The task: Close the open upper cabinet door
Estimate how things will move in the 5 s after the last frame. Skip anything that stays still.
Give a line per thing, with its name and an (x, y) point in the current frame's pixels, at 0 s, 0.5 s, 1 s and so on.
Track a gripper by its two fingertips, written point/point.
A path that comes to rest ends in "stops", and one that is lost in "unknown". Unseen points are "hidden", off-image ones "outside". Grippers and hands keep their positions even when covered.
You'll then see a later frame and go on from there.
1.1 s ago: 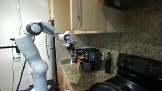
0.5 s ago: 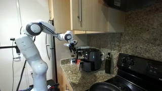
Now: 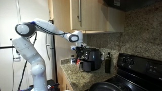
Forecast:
gripper: (80, 60)/(79, 58) (76, 65)/(76, 60) (75, 69)/(77, 64) (71, 79)/(77, 73) (70, 86)/(79, 80) (76, 82)/(86, 76) (78, 79)/(88, 71) (77, 65)/(85, 52) (76, 55)/(82, 41) (81, 38)/(85, 22) (79, 19)/(79, 3)

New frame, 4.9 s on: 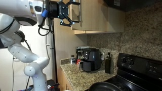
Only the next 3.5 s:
light wooden cabinet door: (89, 15) (88, 15) (87, 15) (88, 16) (89, 16) (90, 16) (93, 16) (94, 16)
gripper: (79, 22)/(80, 5) (78, 15)/outside (72, 18)/(71, 6) (70, 28)/(70, 20) (71, 32)/(71, 26) (73, 30)/(73, 24) (79, 25)/(79, 19) (81, 27)/(82, 22)

